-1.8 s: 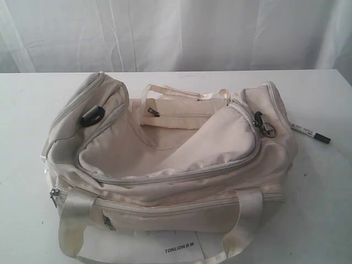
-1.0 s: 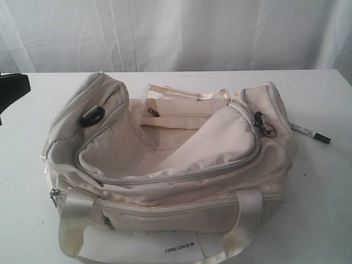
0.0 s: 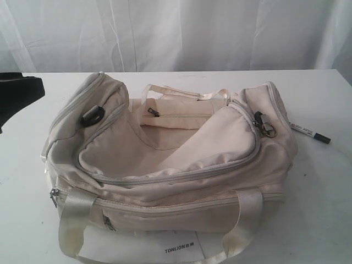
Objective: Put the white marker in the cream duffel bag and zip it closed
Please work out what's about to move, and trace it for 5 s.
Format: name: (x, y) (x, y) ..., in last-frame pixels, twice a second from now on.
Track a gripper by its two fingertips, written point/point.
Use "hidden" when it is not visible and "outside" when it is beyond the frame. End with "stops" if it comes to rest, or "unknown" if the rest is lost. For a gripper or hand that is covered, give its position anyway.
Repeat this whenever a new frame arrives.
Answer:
robot's left gripper: (11, 83)/(27, 89) (21, 88)/(23, 89) (12, 83)/(27, 89) (19, 86)/(33, 94) (19, 86)/(33, 93) (23, 90)/(36, 98) (25, 94)/(41, 107) (41, 93)/(54, 107) (84, 30)/(100, 41) (227, 71)/(245, 94) (267, 92)/(282, 119)
robot's right gripper: outside outside outside (318, 87)/(344, 86) (298, 83)/(313, 88) (279, 85)/(307, 93) (262, 111)/(289, 116) (263, 113)/(267, 114) (262, 112)/(264, 112) stops

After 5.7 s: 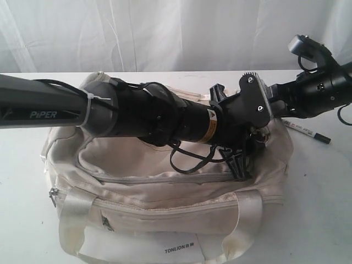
cream duffel bag: (167, 161) (166, 162) (165, 163) (164, 163) (164, 160) (169, 158) (179, 155) (179, 155) (178, 155) stops
robot's left gripper: (255, 103)/(267, 130) (255, 108)/(265, 132) (256, 118)/(260, 127) (260, 116)/(262, 120) (249, 119)/(251, 124) (261, 121)/(263, 127) (243, 162)/(245, 168) (170, 163)/(172, 170) (166, 167)/(169, 174) (165, 167)/(167, 173) (183, 152)/(185, 158)
robot's right gripper: (258, 114)/(260, 115) (251, 114)/(252, 114) (250, 114)/(252, 115) (247, 111)/(249, 112) (249, 104)/(251, 104) (259, 86)/(261, 87) (274, 85)/(276, 85) (272, 86)/(273, 86) (271, 86)/(273, 86) (268, 87)/(269, 88) (255, 88)/(273, 90)

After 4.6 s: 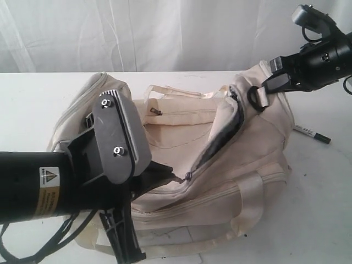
cream duffel bag: (177, 156) (177, 157) (177, 158) (177, 158) (177, 158) (177, 157) (177, 157) (174, 158) (171, 158) (170, 161) (169, 164)
robot's left gripper: (168, 170)/(170, 176) (183, 153)/(185, 158) (184, 155)/(186, 160) (183, 153)/(185, 158) (182, 152)/(184, 157) (181, 150)/(183, 155) (167, 150)/(169, 156) (114, 140)/(117, 145) (51, 105)/(55, 109) (11, 76)/(16, 81) (70, 109)/(73, 113)
robot's right gripper: (263, 88)/(266, 89) (258, 79)/(277, 80) (263, 86)/(277, 73) (241, 163)/(246, 132) (228, 183)/(224, 143) (224, 171)/(223, 166) (226, 163)/(226, 161) (220, 159)/(220, 157) (230, 146)/(231, 145) (226, 144)/(227, 143) (214, 161)/(219, 138)

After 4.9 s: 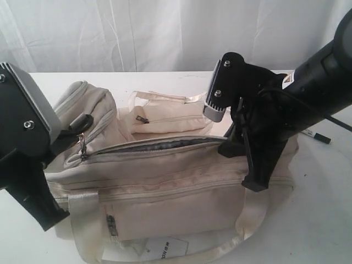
cream duffel bag: (168, 163) (171, 165) (171, 165) (171, 165) (173, 163) (180, 157) (188, 153) (193, 153) (193, 157) (193, 162) (193, 162)
robot's left gripper: (69, 109)/(73, 113) (71, 109)/(74, 113) (71, 109)/(74, 113) (71, 109)/(74, 113) (68, 98)/(71, 101) (54, 77)/(57, 81) (26, 15)/(29, 18) (93, 77)/(114, 100) (119, 60)/(139, 86) (131, 71)/(152, 94) (128, 92)/(148, 113)
robot's right gripper: (221, 153)/(222, 147) (182, 164)/(189, 125) (151, 165)/(156, 127) (135, 184)/(140, 149) (151, 166)/(152, 164) (172, 134)/(172, 132) (204, 119)/(205, 118) (194, 128)/(194, 126) (197, 155)/(197, 153) (197, 168)/(197, 167) (196, 166)/(196, 164)

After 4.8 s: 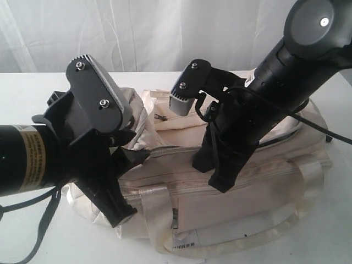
cream duffel bag: (193, 162) (193, 162) (194, 162) (191, 162) (190, 162) (197, 161) (230, 148) (217, 155) (205, 161) (202, 162) (201, 162)
robot's left gripper: (129, 95)/(149, 116) (136, 101)/(156, 122) (151, 121)/(160, 132) (139, 114)/(149, 126) (122, 104)/(132, 116) (123, 103)/(133, 116) (106, 116)/(108, 118) (110, 114)/(112, 116) (115, 112)/(117, 114) (115, 111)/(117, 114) (121, 109)/(123, 111)
robot's right gripper: (196, 167)/(197, 165) (196, 166)/(196, 164) (198, 173)/(198, 172) (195, 171)/(195, 169) (191, 164)/(192, 163) (207, 155)/(208, 154) (256, 137)/(256, 136) (223, 152)/(224, 151) (193, 170)/(193, 169) (178, 182)/(185, 156) (169, 139)/(178, 113)

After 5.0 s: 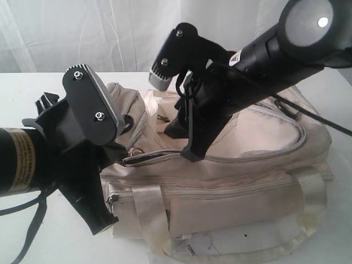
cream duffel bag: (201, 162) (201, 162) (201, 162) (201, 162) (200, 161) (200, 161) (200, 160) (199, 159) (198, 155) (197, 151) (191, 150)
robot's left gripper: (121, 109)/(123, 111) (121, 109)/(123, 111) (122, 108)/(124, 111) (120, 100)/(135, 117) (127, 92)/(146, 115) (151, 106)/(168, 134) (172, 127)/(183, 158) (172, 146)/(174, 151) (175, 153)/(177, 158) (172, 163)/(173, 168) (154, 170)/(156, 175)
robot's right gripper: (169, 139)/(178, 113) (170, 158)/(177, 133) (172, 178)/(178, 153) (170, 155)/(170, 153) (168, 135)/(168, 134) (168, 135)/(168, 134) (169, 139)/(170, 138) (168, 124)/(169, 123) (179, 81)/(179, 80) (189, 44)/(189, 44) (184, 39)/(184, 38)

